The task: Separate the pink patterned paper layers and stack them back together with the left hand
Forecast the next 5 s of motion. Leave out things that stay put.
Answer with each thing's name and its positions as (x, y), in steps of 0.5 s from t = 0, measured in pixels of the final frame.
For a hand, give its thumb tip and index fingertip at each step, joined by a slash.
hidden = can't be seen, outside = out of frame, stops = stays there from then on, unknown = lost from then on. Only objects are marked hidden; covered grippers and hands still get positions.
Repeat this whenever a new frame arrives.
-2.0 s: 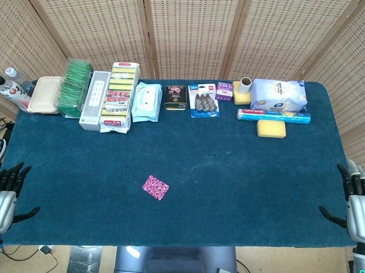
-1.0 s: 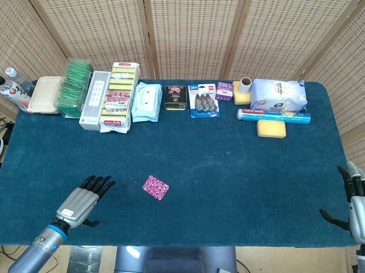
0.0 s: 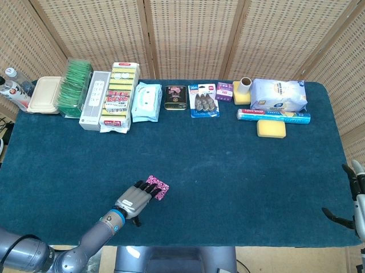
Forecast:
pink patterned paper: (156, 188) (156, 188) (151, 185) (139, 180) (120, 177) stops
pink patterned paper: hidden hidden (154, 187) (153, 187) (153, 187) (153, 187) (153, 187) (152, 185) (146, 179) (137, 169) (134, 165)
left robot hand: (140, 225)/(160, 190) (141, 225)/(160, 190) (138, 222)/(156, 187) (128, 218)/(143, 183) (111, 214)/(123, 178) (118, 218)/(135, 181) (136, 227)/(155, 192) (139, 223)/(156, 188) (134, 215)/(148, 180) (130, 203)/(141, 168) (131, 199)/(140, 164)

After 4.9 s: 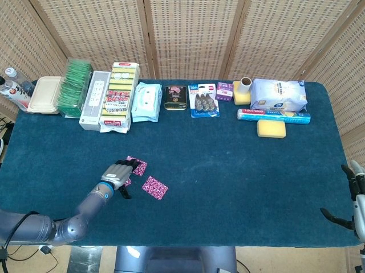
left robot hand: (131, 198)/(140, 163) (131, 201)/(143, 165) (142, 197)/(157, 167) (149, 196)/(163, 169) (148, 199)/(162, 174) (147, 199)/(160, 177) (148, 199)/(160, 178) (148, 198)/(160, 178) (149, 197)/(161, 178) (147, 197)/(159, 177) (146, 194)/(158, 174)

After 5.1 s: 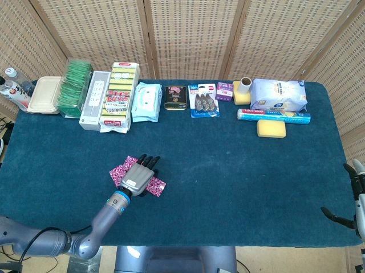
pink patterned paper: (153, 185) (136, 171) (130, 164) (133, 165) stops
left robot hand: (146, 193)/(157, 173) (131, 179)/(138, 160) (125, 173)/(132, 155) (128, 175)/(135, 156) (129, 174)/(135, 155) (130, 173)/(137, 154) (127, 176)/(137, 154) (116, 188)/(128, 167) (111, 191)/(124, 172) (113, 194)/(126, 175) (109, 201)/(123, 180)

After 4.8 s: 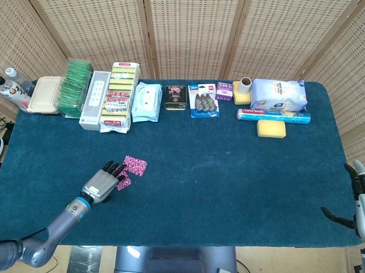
pink patterned paper: (120, 178) (117, 186) (117, 189) (117, 189) (117, 189) (117, 189) (118, 189) (119, 187) (121, 179) (131, 165) (133, 165)
left robot hand: (110, 197)/(124, 177) (107, 206)/(121, 185) (108, 202)/(124, 183) (107, 199)/(123, 179) (108, 198)/(124, 178) (110, 199)/(127, 179) (112, 199)/(128, 181) (112, 197)/(129, 179) (115, 188)/(128, 169) (124, 175)/(134, 154) (128, 175)/(137, 153)

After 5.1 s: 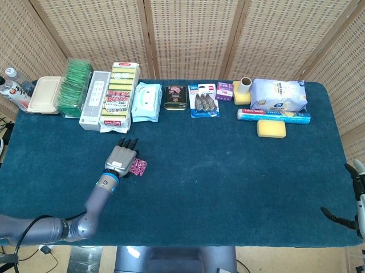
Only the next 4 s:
left robot hand: (129, 175)/(138, 153) (131, 175)/(139, 154) (129, 176)/(137, 154) (130, 176)/(137, 154) (130, 177)/(138, 153) (131, 176)/(139, 152) (132, 175)/(140, 149) (124, 170)/(133, 137) (80, 181)/(79, 144)

